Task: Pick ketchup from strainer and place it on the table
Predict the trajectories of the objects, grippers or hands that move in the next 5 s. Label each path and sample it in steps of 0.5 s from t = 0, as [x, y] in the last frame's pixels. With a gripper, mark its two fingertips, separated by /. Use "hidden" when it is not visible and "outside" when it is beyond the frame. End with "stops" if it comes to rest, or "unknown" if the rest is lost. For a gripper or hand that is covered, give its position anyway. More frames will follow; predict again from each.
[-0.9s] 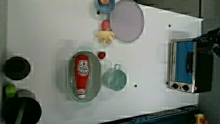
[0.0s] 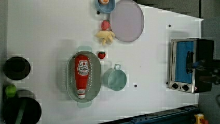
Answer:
red ketchup bottle: [81, 75] [81, 75] [81, 75] [81, 75] [81, 75] [81, 75] [83, 72] [91, 70] [109, 64] [138, 52] [170, 43]
black robot gripper: [187, 65]/[193, 68] [140, 74]/[146, 75] [105, 83]/[113, 82] [89, 83]/[97, 83] [81, 83]/[90, 83] [78, 82]/[87, 82] [77, 78]/[86, 78] [86, 77]/[94, 77] [104, 71]/[112, 71] [133, 59]/[141, 59] [166, 48]/[174, 46]

